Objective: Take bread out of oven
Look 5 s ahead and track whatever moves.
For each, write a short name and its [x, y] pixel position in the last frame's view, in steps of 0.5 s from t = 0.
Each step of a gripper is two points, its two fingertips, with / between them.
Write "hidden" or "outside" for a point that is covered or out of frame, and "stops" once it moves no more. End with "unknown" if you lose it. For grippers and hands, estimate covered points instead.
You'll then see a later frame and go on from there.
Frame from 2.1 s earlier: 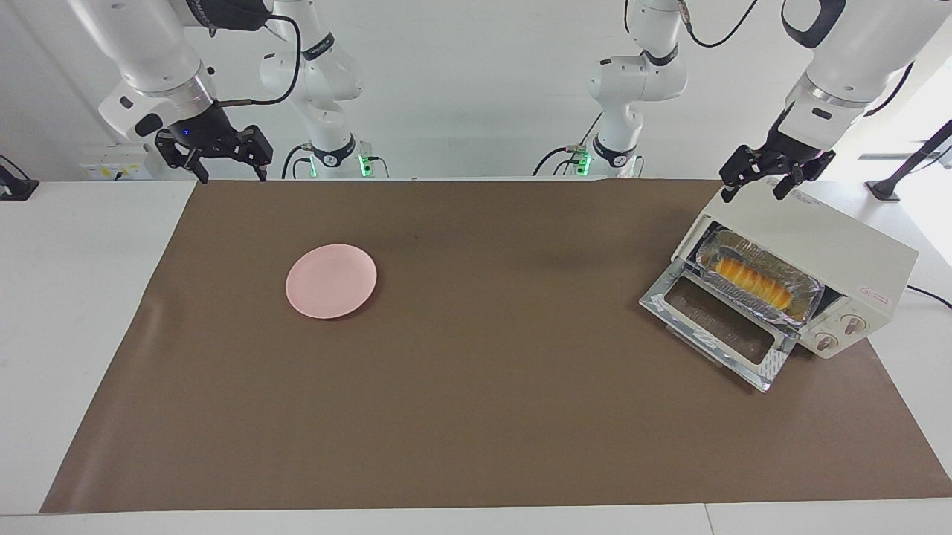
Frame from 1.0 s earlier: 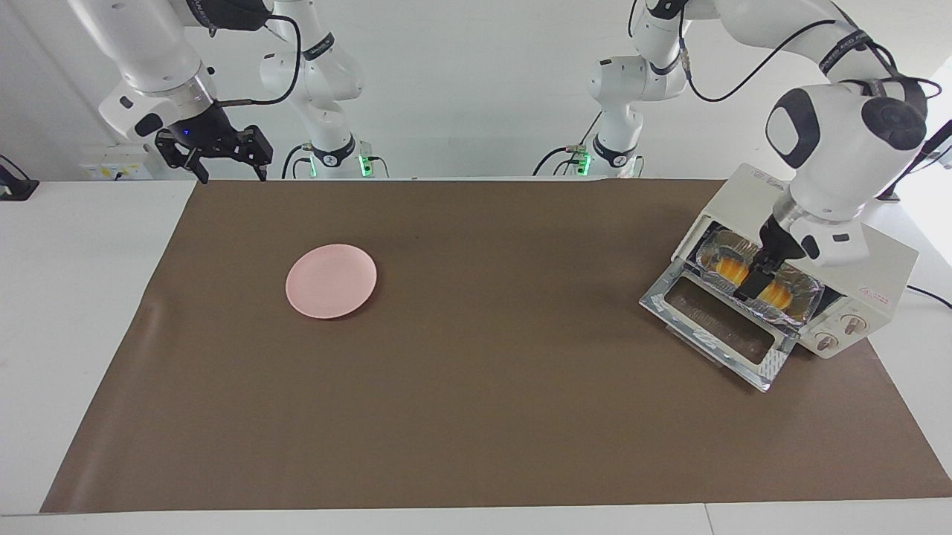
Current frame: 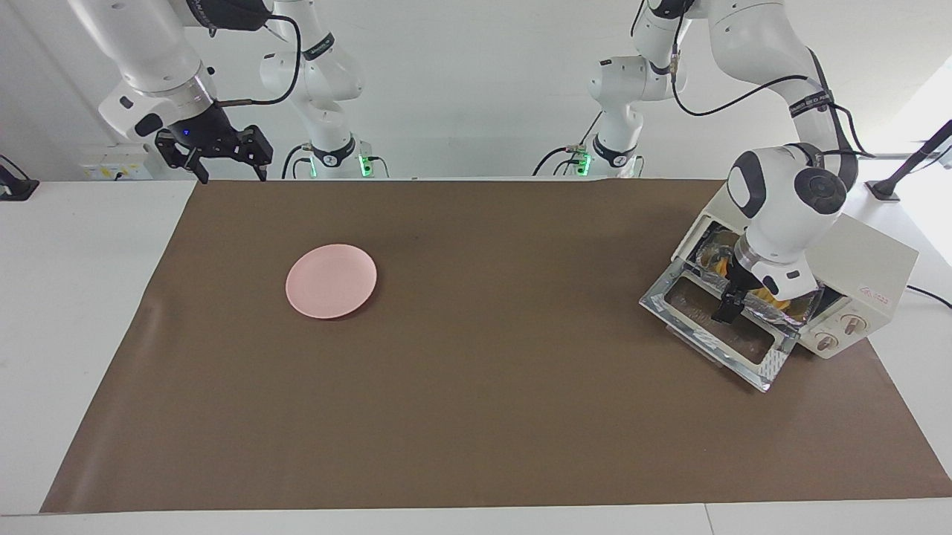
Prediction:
foil tray: [757, 278] [749, 288] [719, 306] [532, 324] [517, 331] [511, 330] [510, 330] [510, 330] [510, 330] [511, 329] [499, 330]
yellow ridged bread: [753, 282] [745, 292] [715, 310] [522, 334] [510, 339] [508, 339] [507, 339] [507, 339] [507, 339] [507, 339] [494, 340]
robot's left gripper: [720, 320]/[727, 287] [715, 310]/[718, 303] [604, 315]/[605, 315] [494, 319]/[495, 319] [484, 320]/[486, 320] [491, 321]/[519, 318] [635, 286]/[678, 271] [724, 217]/[766, 201] [723, 192]/[767, 181] [720, 186]/[765, 176] [712, 186]/[759, 180]
robot's right gripper: [207, 179]/[261, 177] [207, 179]/[261, 177] [207, 179]/[261, 177] [207, 179]/[261, 177] [207, 178]/[261, 177] [209, 175]/[262, 174] [276, 208]/[327, 210] [397, 277]/[440, 284] [447, 331]/[488, 342] [459, 341]/[493, 347] [472, 348]/[473, 348]

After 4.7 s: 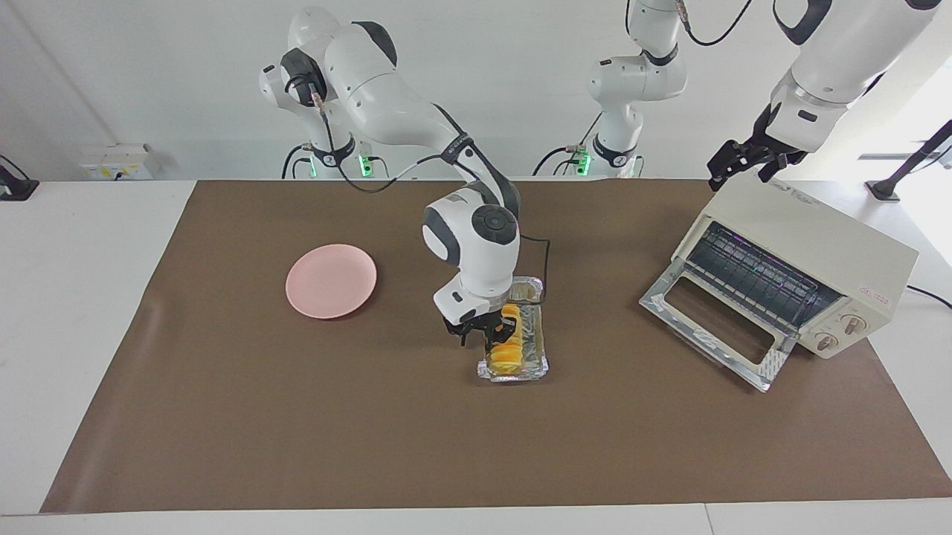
foil tray: [512, 328] [491, 331] [446, 341] [339, 372] [338, 386] [338, 386] [338, 386] [338, 382] stops
yellow ridged bread: [507, 339] [486, 341] [442, 350] [339, 382] [338, 397] [338, 397] [337, 397] [333, 388] [320, 342] [333, 293] [340, 284]
robot's right gripper: [464, 345]/[484, 348] [458, 348]/[458, 349] [359, 370]/[359, 370] [305, 402]/[306, 402] [297, 401]/[317, 399] [311, 387]/[352, 382] [320, 398]/[358, 392] [328, 388]/[339, 387] [317, 324]/[322, 323] [334, 278]/[338, 277] [341, 276]/[345, 276]

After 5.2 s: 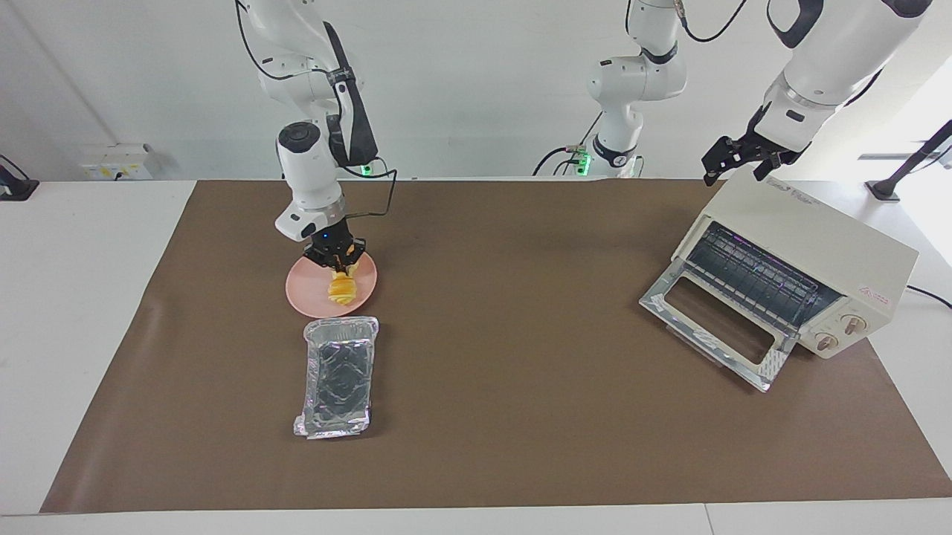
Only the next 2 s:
robot's right gripper: [340, 277]/[346, 276] [304, 255]/[343, 252] [231, 202]/[282, 197] [210, 175]/[262, 170] [204, 191]/[257, 188]

